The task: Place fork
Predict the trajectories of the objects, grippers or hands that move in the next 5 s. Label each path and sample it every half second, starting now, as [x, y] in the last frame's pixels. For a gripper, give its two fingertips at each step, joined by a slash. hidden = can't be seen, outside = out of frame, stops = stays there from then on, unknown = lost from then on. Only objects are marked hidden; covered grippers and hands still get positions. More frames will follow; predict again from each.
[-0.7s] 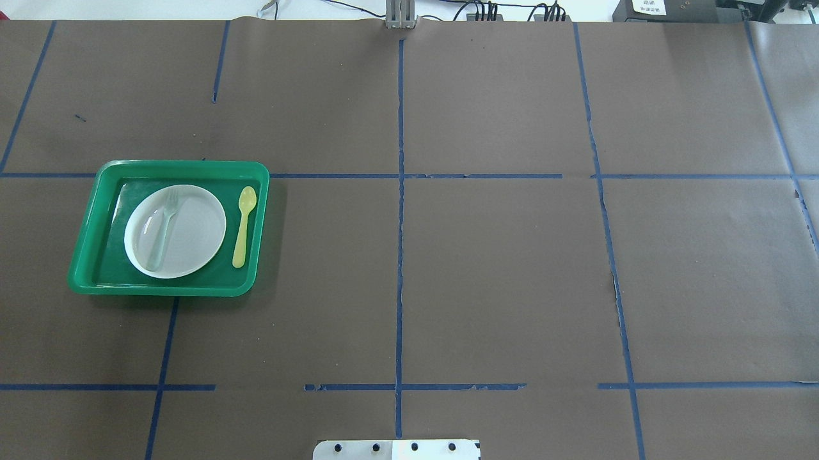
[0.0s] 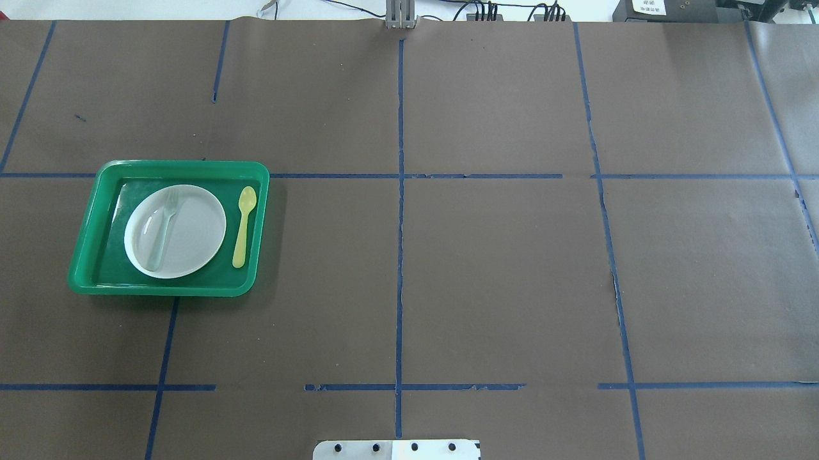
pale translucent plastic fork: [164, 231] [164, 231] [164, 231] [164, 231] [164, 231] [164, 231] [164, 231] [164, 231] [163, 231] [153, 224] [124, 207]
robot's left gripper: outside outside [13, 157]/[63, 167] [102, 192]/[146, 198] [131, 214]/[171, 220] [139, 226]/[177, 232] [144, 231]/[178, 236] [147, 233]/[176, 237] [158, 236]/[166, 237] [155, 231]/[164, 232] [111, 210]/[121, 210]

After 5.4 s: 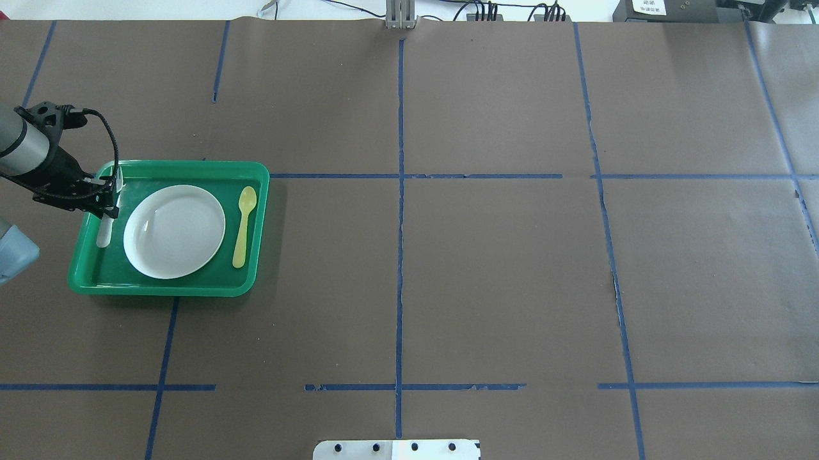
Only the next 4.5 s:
robot's left gripper: [106, 214]/[115, 213] [107, 214]/[116, 214] [104, 216]/[114, 216] [81, 214]/[122, 212] [9, 195]/[56, 196] outside outside outside stops

